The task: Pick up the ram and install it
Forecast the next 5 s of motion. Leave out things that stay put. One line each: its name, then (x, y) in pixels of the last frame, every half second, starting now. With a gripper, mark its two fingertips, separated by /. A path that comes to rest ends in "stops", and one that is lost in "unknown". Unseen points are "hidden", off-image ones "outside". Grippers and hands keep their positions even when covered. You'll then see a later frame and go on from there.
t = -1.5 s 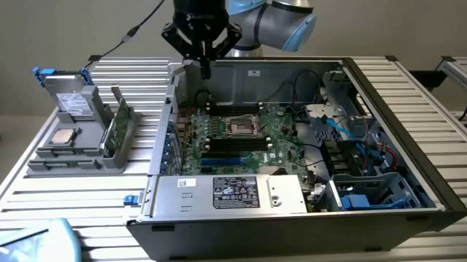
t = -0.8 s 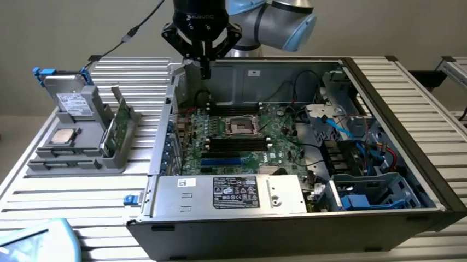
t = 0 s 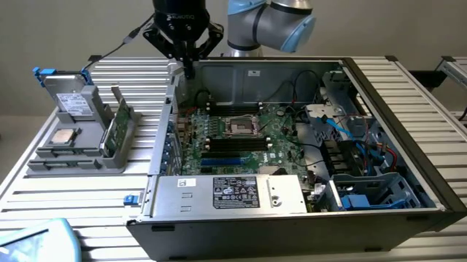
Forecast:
gripper: (191, 76)/(191, 76) (179, 77)/(178, 76) (166, 77)/(166, 77) (153, 77)/(153, 77) (141, 78)/(141, 78) (129, 78)/(128, 78) (116, 79)/(116, 79) (104, 80)/(104, 80) (92, 82)/(92, 82) (80, 83)/(79, 83) (67, 84)/(67, 84)

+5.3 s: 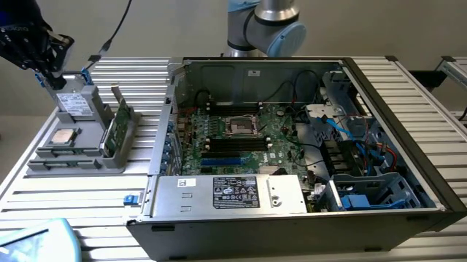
gripper: (60, 86)/(59, 86) (47, 88)/(46, 88) (46, 88)/(46, 88) (46, 88)/(46, 88) (46, 88)/(46, 88) (46, 89)/(46, 89) (47, 90)/(46, 90) (47, 91)/(47, 91) (47, 93)/(47, 93) stops

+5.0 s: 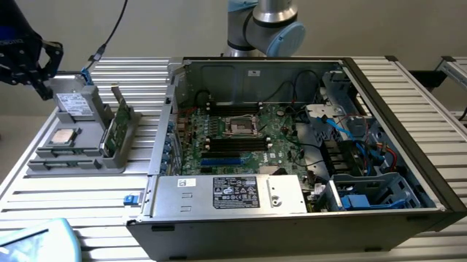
gripper: (48, 96)/(48, 96) (49, 97)/(48, 97) (49, 99)/(49, 99) (50, 101)/(50, 101) (51, 103)/(50, 103) (52, 105)/(51, 105) (51, 106)/(51, 106) (50, 106)/(50, 106) stops

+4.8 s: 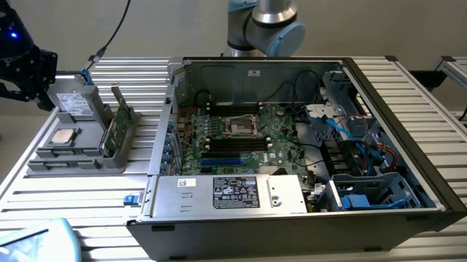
gripper: (47, 107)/(47, 108) (47, 108)/(47, 108) (46, 108)/(46, 108) (46, 109)/(46, 109) (45, 109)/(45, 109) (46, 108)/(44, 111) (49, 104)/(41, 114) (48, 108)/(40, 118) (47, 115)/(40, 125) (48, 121)/(41, 131) (49, 126)/(42, 136)

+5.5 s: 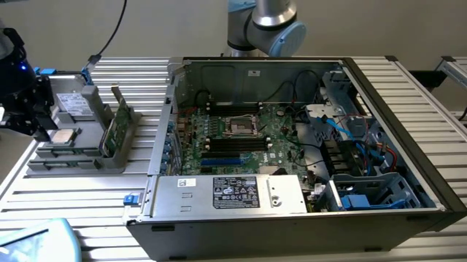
gripper: (51, 129)/(44, 139) (52, 132)/(45, 142) (52, 135)/(45, 145) (52, 138)/(45, 148) (52, 140)/(46, 151) (56, 143)/(50, 153) (58, 146)/(52, 156) (60, 149)/(54, 159) (61, 151)/(57, 161) (63, 154)/(59, 164) (65, 156)/(61, 166)

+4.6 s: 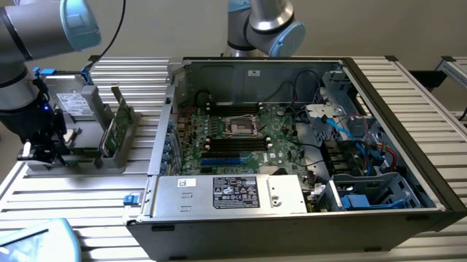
gripper: (64, 154)/(59, 164) (65, 157)/(61, 167) (67, 158)/(63, 168) (67, 158)/(63, 168) (69, 158)/(65, 168) (68, 159)/(65, 168) (68, 159)/(65, 168) (67, 163)/(66, 164) stops

